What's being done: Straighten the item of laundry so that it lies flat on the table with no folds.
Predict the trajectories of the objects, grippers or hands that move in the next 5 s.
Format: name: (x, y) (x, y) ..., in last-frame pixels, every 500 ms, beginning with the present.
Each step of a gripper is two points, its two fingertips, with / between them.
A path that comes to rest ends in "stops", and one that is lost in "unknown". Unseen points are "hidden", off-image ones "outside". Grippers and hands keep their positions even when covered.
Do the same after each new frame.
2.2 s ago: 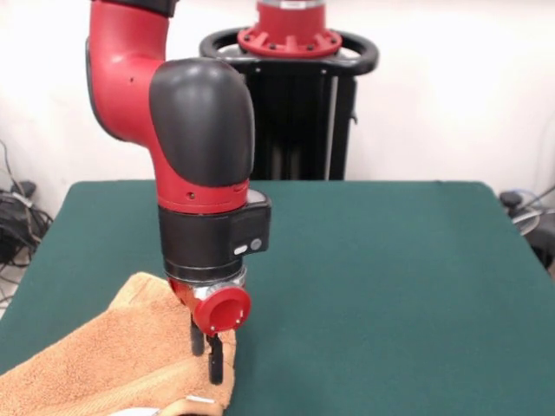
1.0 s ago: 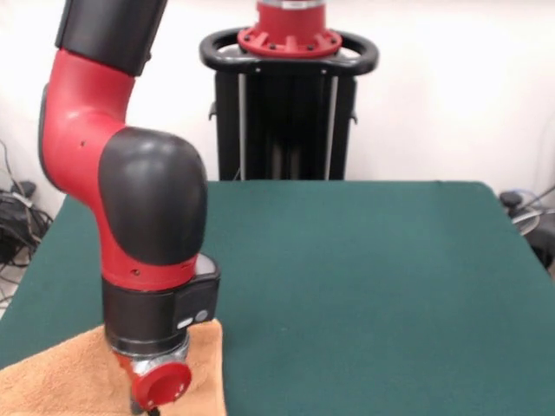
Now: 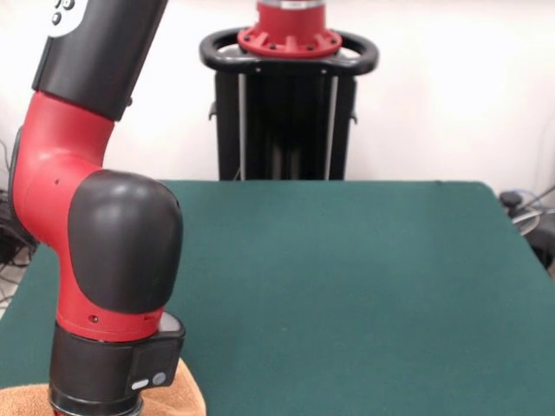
orange towel: (108, 398) (108, 399) (108, 399) (108, 399) (108, 400) (108, 400) (108, 400) (109, 399) (110, 397) (114, 395) (125, 390)

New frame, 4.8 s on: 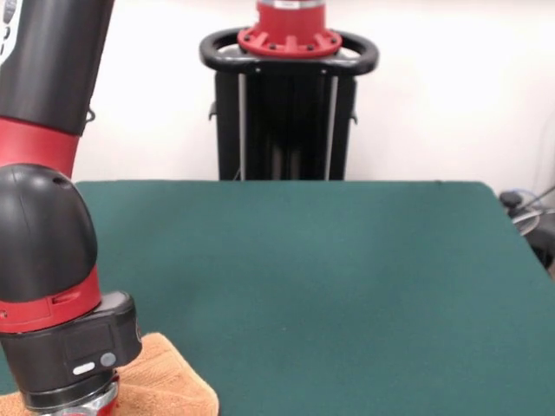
orange towel: (117, 393) (137, 386) (154, 381) (172, 380) (194, 378) (222, 377) (239, 373) (245, 367) (299, 336) (335, 322) (351, 345)
gripper: outside outside outside outside outside (266, 405)/(266, 405) (294, 382)/(294, 382) (304, 361)/(304, 361) (339, 264)/(339, 264) (392, 219)/(392, 219) (422, 261)/(414, 245)

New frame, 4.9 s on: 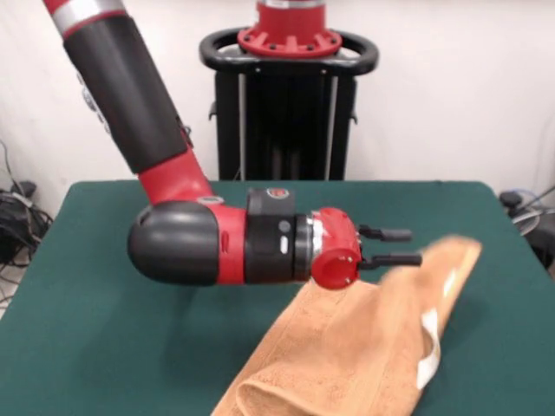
orange towel: (351, 343) (351, 350) (350, 350) (346, 349) (334, 353) (265, 370) (231, 377) (227, 378) (219, 379) (195, 381) (151, 378)
gripper: (417, 249)/(410, 235) (421, 291)/(414, 274) (411, 325)/(402, 308) (403, 354)/(384, 337) (388, 369)/(368, 345) (311, 412)/(296, 384) outside/(252, 402) outside outside outside (163, 388)/(163, 387)

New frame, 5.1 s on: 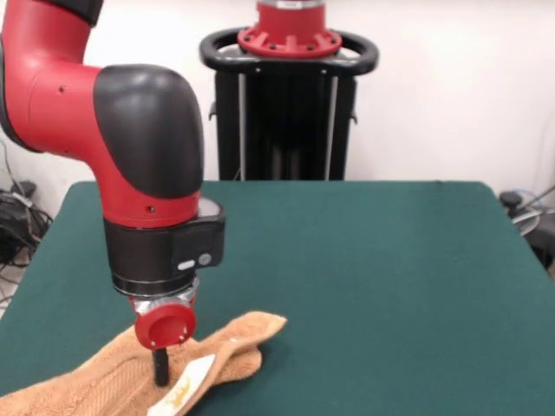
orange towel: (143, 377) (121, 371) (120, 371) (117, 371) stops
gripper: (161, 380)/(160, 380) (131, 374)/(131, 373) (128, 380)/(127, 379) (125, 395)/(122, 375) (124, 401)/(121, 378) (115, 414)/(114, 392) outside/(113, 393) outside/(113, 394) outside/(112, 396) outside/(114, 397) outside/(118, 396)

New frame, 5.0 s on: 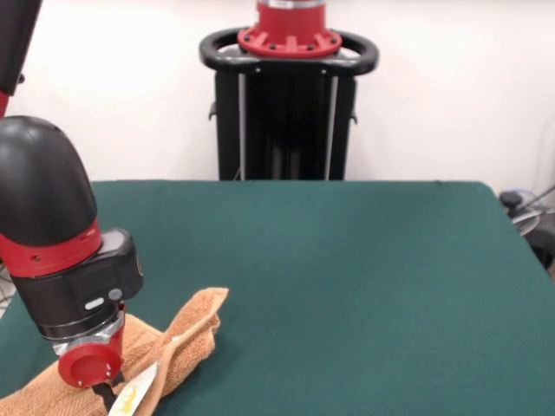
orange towel: (114, 370) (114, 370) (114, 370) (118, 371) (117, 371) (117, 371) (120, 368) (144, 336) (210, 310) (203, 315) (219, 319)
gripper: outside/(118, 396) outside/(117, 396) outside/(118, 394) (131, 402)/(126, 378) (123, 383)/(123, 382) (123, 384)/(123, 384) (131, 374)/(131, 373) (204, 291)/(204, 291) (259, 252)/(259, 252) (249, 258)/(249, 257) (259, 263)/(258, 262)

